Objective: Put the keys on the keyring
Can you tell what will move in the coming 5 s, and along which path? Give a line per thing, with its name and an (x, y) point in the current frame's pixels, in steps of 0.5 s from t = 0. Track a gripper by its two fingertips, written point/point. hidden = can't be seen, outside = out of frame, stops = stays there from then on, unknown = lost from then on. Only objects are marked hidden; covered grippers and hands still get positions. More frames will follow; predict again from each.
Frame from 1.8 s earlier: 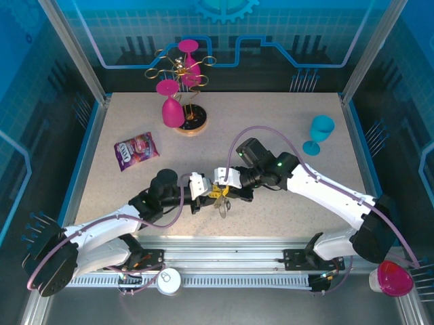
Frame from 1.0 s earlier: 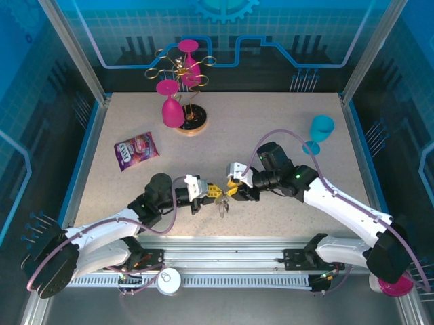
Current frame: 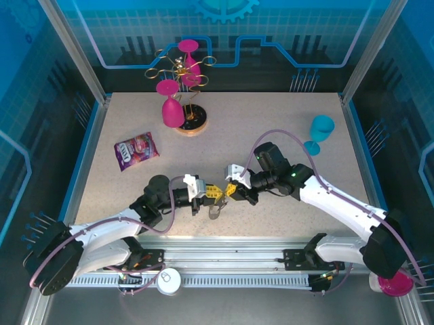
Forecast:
robot's right gripper: (226, 194)/(226, 193) (225, 194)/(225, 189) (226, 194)/(226, 187) (228, 193)/(229, 187) (225, 194)/(225, 189) (228, 192)/(228, 185) (229, 192)/(229, 186) (227, 189)/(228, 189) (224, 188)/(224, 187) (231, 190)/(231, 184) (230, 194)/(230, 189)

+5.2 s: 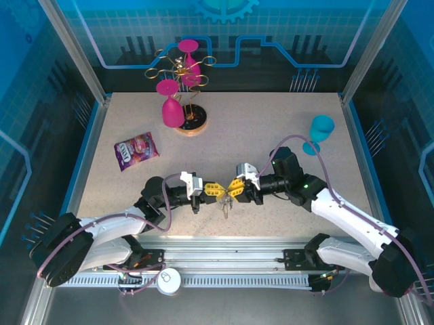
metal keyring holder with tagged keys: (225, 204) (224, 204) (224, 203) (224, 203) (223, 204) (222, 204) (219, 204) (217, 204) (216, 202) (215, 200) (217, 198)
robot's right gripper: (229, 194)/(229, 190) (228, 193)/(228, 188) (227, 190)/(227, 190) (226, 192)/(226, 191) (232, 197)/(232, 189) (227, 193)/(227, 188) (224, 194)/(224, 192) (226, 193)/(227, 187) (224, 192)/(224, 188) (223, 190)/(223, 189) (220, 193)/(220, 193)

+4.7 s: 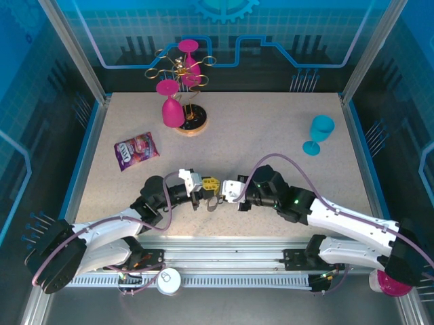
metal keyring holder with tagged keys: (215, 200) (218, 196) (220, 197) (219, 198) (220, 199) (221, 200) (222, 199) (221, 198) (221, 198) (224, 195) (211, 183)
robot's left gripper: (221, 184)/(221, 184) (220, 183)/(220, 183) (219, 183)/(219, 183) (220, 185)/(220, 185) (220, 185)/(220, 185) (219, 184)/(219, 184) (219, 185)/(219, 185) (219, 185)/(219, 185) (220, 186)/(220, 186) (218, 181)/(220, 190) (182, 156)/(201, 175)
robot's right gripper: (222, 191)/(222, 190) (223, 192)/(224, 189) (230, 194)/(232, 183) (224, 195)/(226, 185) (225, 192)/(226, 186) (229, 187)/(230, 186) (228, 187)/(228, 187) (228, 184)/(228, 184) (229, 183)/(229, 183) (226, 181)/(226, 181) (217, 169)/(217, 169)

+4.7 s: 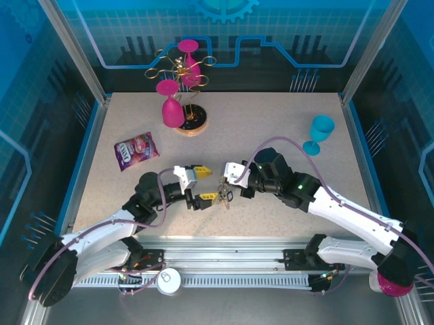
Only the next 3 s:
metal keyring holder with tagged keys: (224, 192) (202, 176) (212, 183) (222, 191) stops
robot's left gripper: (212, 173)/(218, 193) (156, 152)/(180, 162) (142, 159)/(168, 160) (139, 161)/(165, 160) (129, 159)/(154, 156) (141, 156)/(164, 156) (139, 152)/(162, 151)
robot's right gripper: (226, 178)/(226, 177) (200, 158)/(200, 158) (210, 173)/(210, 173) (250, 192)/(251, 183) (276, 163)/(289, 154) (280, 163)/(294, 159) (277, 152)/(299, 147)

